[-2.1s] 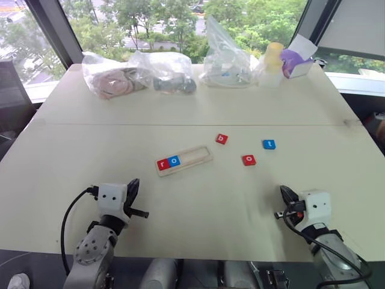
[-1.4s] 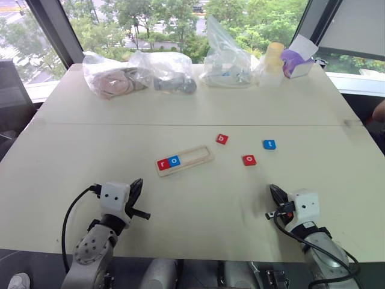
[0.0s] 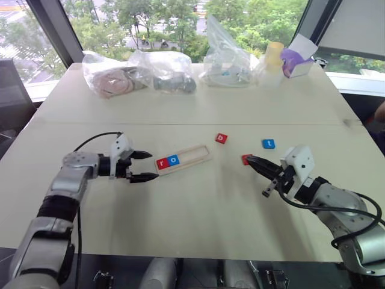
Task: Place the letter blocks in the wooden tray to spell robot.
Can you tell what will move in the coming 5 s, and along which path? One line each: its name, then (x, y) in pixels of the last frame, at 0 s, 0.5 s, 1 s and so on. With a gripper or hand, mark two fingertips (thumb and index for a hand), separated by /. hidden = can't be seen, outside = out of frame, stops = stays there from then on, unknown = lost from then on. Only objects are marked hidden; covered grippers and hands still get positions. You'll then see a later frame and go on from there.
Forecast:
wooden tray: (183, 160) (182, 160) (182, 160) (183, 162) (191, 175) (199, 187) (199, 191) (199, 195) (199, 194) (198, 194) (194, 194)
red letter r block: (162, 164) (161, 164) (161, 164) (162, 166) (170, 175) (177, 184) (176, 189) (176, 194) (176, 194) (175, 194) (170, 194)
blue letter o block: (173, 160) (172, 160) (172, 160) (173, 162) (182, 174) (189, 184) (189, 189) (189, 193) (189, 192) (188, 193) (183, 192)
red letter b block: (221, 138) (220, 138) (219, 138) (218, 138) (219, 139) (219, 139) (217, 139) (215, 138) (215, 138) (213, 138) (208, 137)
blue letter t block: (268, 144) (266, 143) (266, 143) (265, 143) (265, 144) (265, 143) (263, 143) (261, 143) (260, 142) hidden (255, 139)
left gripper: (153, 155)/(159, 175) (158, 156)/(163, 177) (161, 154)/(166, 176) (162, 156)/(166, 178) (170, 167)/(171, 189) (178, 175)/(176, 198) (175, 180)/(173, 206) (173, 185)/(169, 213) (147, 185)/(147, 212) (144, 161)/(152, 183) (143, 156)/(154, 176)
right gripper: (245, 158)/(247, 157) (247, 159)/(249, 157) (247, 159)/(249, 157) (247, 159)/(249, 157) (247, 160)/(249, 158) (247, 160)/(249, 158) (245, 159)/(247, 157) (244, 158)/(245, 156) (232, 149)/(233, 148) (212, 134)/(226, 131) (203, 132)/(231, 127)
human hand: outside outside outside outside outside outside outside outside (383, 99)/(384, 104) (382, 99)/(384, 103) (376, 92)/(384, 97)

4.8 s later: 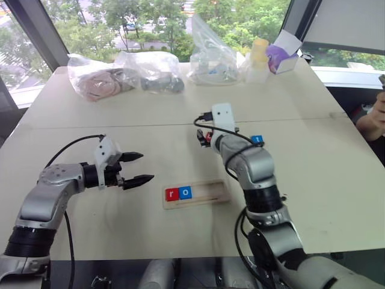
wooden tray: (196, 194) (191, 194) (188, 194) (188, 194) (187, 194) (188, 194) (190, 193) (192, 193) stops
red letter r block: (172, 194) (167, 194) (165, 194) (165, 194) (164, 194) (165, 194) (167, 194) (169, 193) stops
blue letter o block: (185, 193) (180, 192) (178, 192) (178, 192) (177, 192) (179, 192) (180, 192) (182, 191) stops
red letter b block: (211, 137) (205, 136) (200, 135) (199, 135) hidden hidden (265, 139) (268, 159) (269, 179) (263, 182) (263, 182)
blue letter t block: (257, 140) (251, 138) (247, 137) (247, 137) (246, 137) (248, 137) (250, 138) (253, 139) (254, 140) stops
left gripper: (144, 155)/(154, 176) (142, 156)/(153, 176) (142, 158)/(155, 178) (141, 161)/(154, 181) (139, 161)/(153, 181) (143, 160)/(157, 179) (147, 159)/(160, 178) (151, 157)/(163, 177) (159, 170)/(165, 194) (164, 163)/(169, 191) (167, 166)/(169, 197)
right gripper: (199, 130)/(226, 125) (209, 136)/(237, 130) (194, 124)/(221, 120) (191, 132)/(215, 129) (192, 136)/(205, 134) (219, 138)/(233, 135) (247, 141)/(261, 137) (260, 161)/(275, 157) (262, 181)/(277, 178) (249, 179)/(274, 163) (266, 199)/(271, 172)
human hand: (380, 94)/(384, 98) (371, 90)/(383, 96) (363, 88)/(374, 94) (363, 88)/(374, 94) (361, 87)/(372, 93) (365, 88)/(376, 95) (368, 89)/(379, 96) (373, 92)/(383, 98) (376, 94)/(384, 100) stops

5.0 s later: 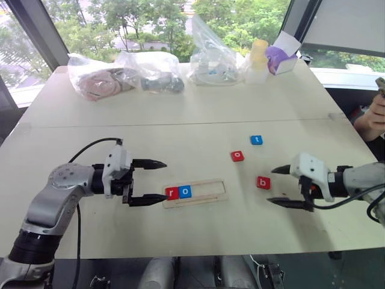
red letter b block: (263, 182) (263, 182) (258, 181) (218, 192) (200, 188) (199, 187) stops
left gripper: (167, 166)/(169, 197) (164, 176)/(165, 208) (163, 177)/(163, 209) (160, 177)/(159, 209) (162, 175)/(163, 207) (164, 174)/(166, 206) (164, 174)/(166, 205) (164, 176)/(166, 207) (164, 176)/(167, 207) (162, 176)/(166, 206) (160, 178)/(164, 208)
right gripper: (266, 199)/(271, 172) (260, 197)/(264, 171) (256, 190)/(257, 173) (217, 199)/(216, 185) (200, 194)/(199, 181) (198, 194)/(197, 180) (198, 201)/(195, 177) (217, 167)/(224, 144) (230, 152)/(251, 137) (228, 152)/(251, 142) (225, 154)/(246, 148)

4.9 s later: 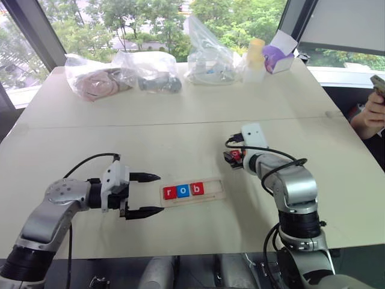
red letter o block: (235, 155) (237, 157) (258, 180) (263, 186) (262, 183) (262, 183) (261, 183) (259, 182) (253, 179) (214, 187) (212, 186)
left gripper: (161, 178)/(164, 208) (160, 177)/(165, 207) (166, 174)/(170, 203) (169, 175)/(171, 205) (168, 178)/(170, 208) (168, 176)/(170, 206) stops
right gripper: (224, 153)/(247, 146) (229, 158)/(244, 154) (251, 181)/(265, 177) (255, 187)/(270, 182) (251, 183)/(268, 172) (259, 194)/(269, 171) (267, 201)/(265, 173) (260, 194)/(258, 171) (251, 187)/(250, 173) (213, 195)/(212, 181) (211, 193)/(210, 179)

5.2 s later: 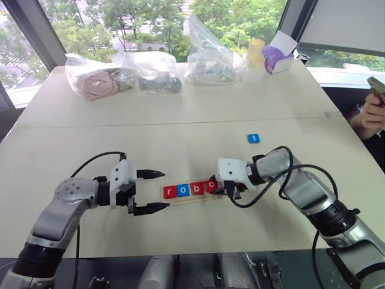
blue letter t block: (253, 138) (253, 138) (253, 138) (253, 138) hidden hidden (252, 138) (252, 139) (256, 154) (265, 189) (264, 190)
left gripper: (165, 175)/(170, 204) (165, 176)/(170, 205) (165, 175)/(171, 205) (165, 177)/(171, 206) (166, 176)/(172, 205) (167, 174)/(173, 203) (168, 172)/(174, 201) (169, 170)/(174, 199) (170, 159)/(174, 189) stops
right gripper: (210, 193)/(209, 179) (208, 194)/(208, 179) (204, 194)/(203, 181) (204, 194)/(203, 180) (204, 171)/(208, 150) (219, 141)/(235, 124) (243, 134)/(268, 127) (241, 139)/(262, 133) (248, 154)/(263, 150) (256, 188)/(272, 180) (260, 192)/(273, 173)

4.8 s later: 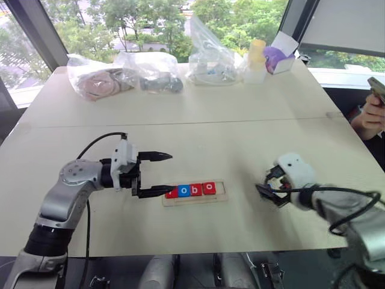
blue letter t block: (265, 190) (264, 190) (263, 190) (249, 181) (233, 185) (224, 187) (220, 187) stops
left gripper: (173, 157)/(177, 187) (173, 160)/(176, 191) (172, 163)/(175, 194) (172, 164)/(175, 195) (174, 165)/(177, 197) (175, 166)/(179, 197) (175, 167)/(179, 197) (174, 166)/(179, 197) (173, 166)/(179, 197) (173, 167)/(178, 198) (171, 168)/(176, 199)
right gripper: (255, 185)/(274, 169) (267, 204)/(271, 178) (262, 201)/(263, 181) (248, 189)/(249, 175) (233, 193)/(232, 179) (225, 194)/(223, 180) (221, 193)/(219, 179) (220, 198)/(217, 176) (225, 193)/(222, 166) (228, 183)/(228, 157) (227, 182)/(230, 156)
human hand: (370, 96)/(380, 102) (368, 95)/(379, 101) (365, 95)/(375, 101) (363, 95)/(376, 101) (370, 91)/(377, 95) (376, 89)/(379, 92) (379, 90)/(382, 93) (380, 89)/(383, 92) (379, 85)/(384, 91) stops

